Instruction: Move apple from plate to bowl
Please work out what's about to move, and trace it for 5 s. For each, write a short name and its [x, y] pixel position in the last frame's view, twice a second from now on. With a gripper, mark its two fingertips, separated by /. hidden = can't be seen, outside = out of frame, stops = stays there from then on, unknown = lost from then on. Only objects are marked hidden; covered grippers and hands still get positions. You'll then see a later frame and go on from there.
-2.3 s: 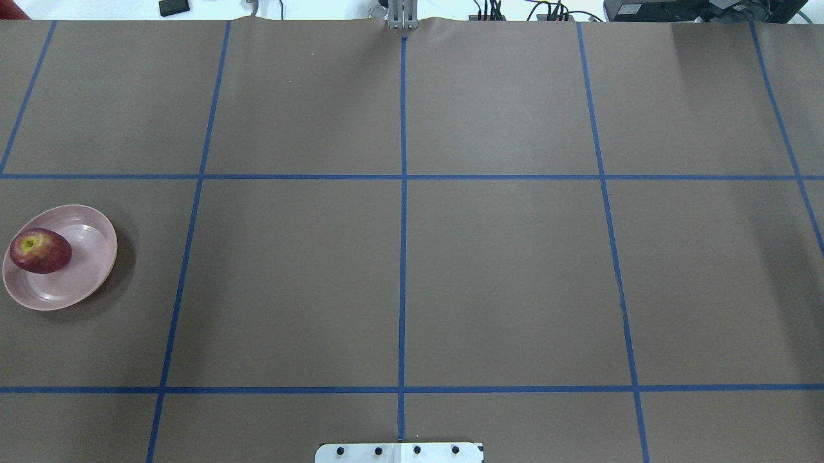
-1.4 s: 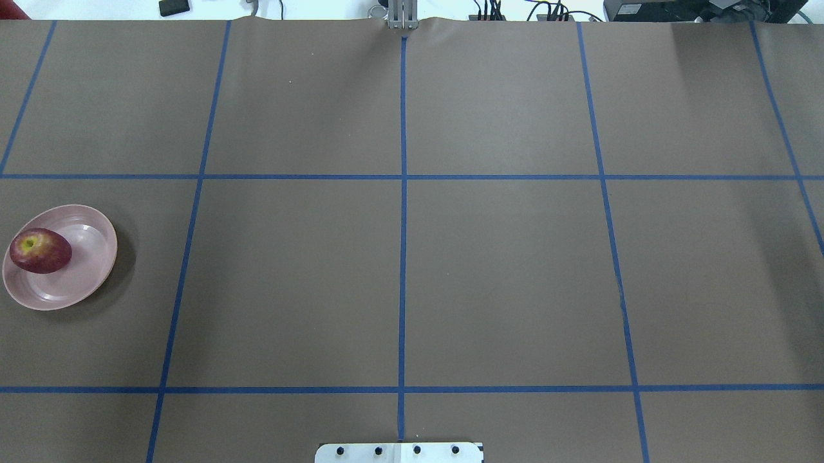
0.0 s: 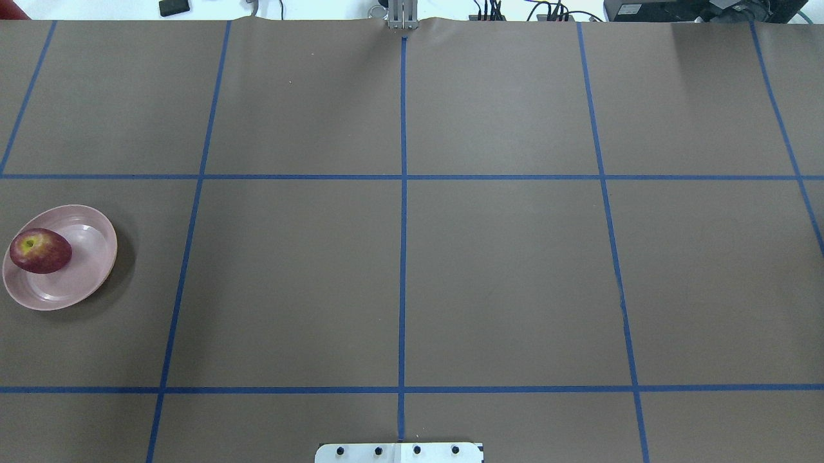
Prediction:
small pink bowl: hidden hidden hidden hidden hidden [689, 148] [545, 180] [464, 212] [429, 221] [398, 228] [398, 228]
robot's right gripper: outside outside outside outside outside [748, 139]/[749, 139] [586, 181]/[588, 182] [461, 228]/[463, 229] [433, 233]/[435, 234] [429, 229]/[442, 231] [454, 169]/[503, 175]

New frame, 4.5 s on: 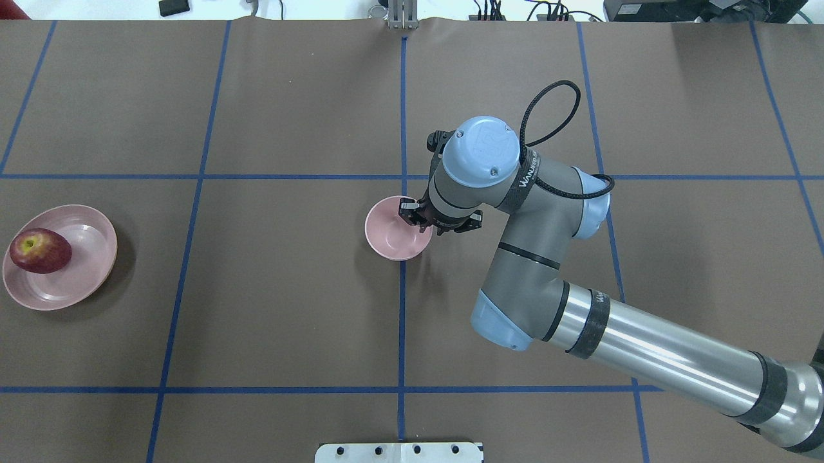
red apple: [40, 251] [40, 251] [40, 251] [40, 251] [40, 251] [40, 251] [40, 251] [40, 251] [41, 251] [56, 242] [162, 226]
robot's left gripper: outside outside outside outside outside outside/[19, 231] [13, 241]/[54, 251] [26, 246]/[68, 256] [41, 247]/[79, 257] [58, 237]/[92, 247] [130, 196]/[168, 200]
robot's right gripper: [430, 230]/[441, 231] [449, 172]/[498, 178] [593, 105]/[645, 103] [777, 100]/outside outside outside outside outside outside outside outside

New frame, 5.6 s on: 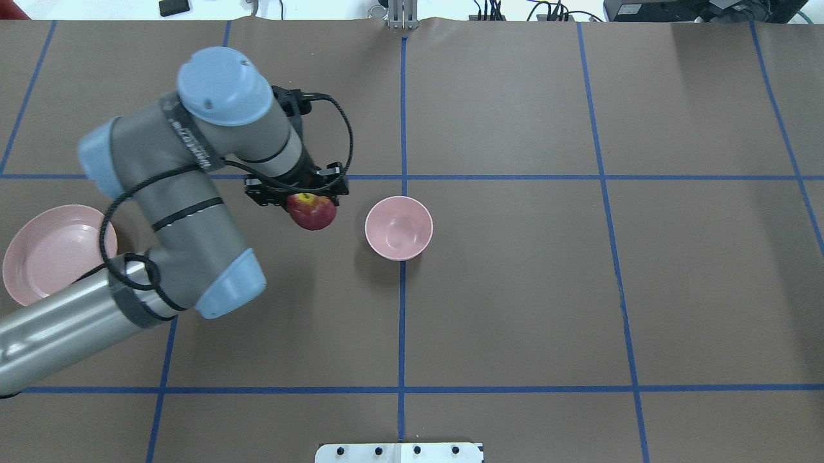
red apple: [312, 207] [391, 221] [400, 230] stops
robot's left gripper: [296, 208]/[338, 203] [377, 225]/[418, 217] [386, 232]/[425, 225] [381, 232]/[427, 225] [379, 226]/[427, 218] [289, 203]/[340, 205] [117, 157]/[165, 169] outside outside outside outside

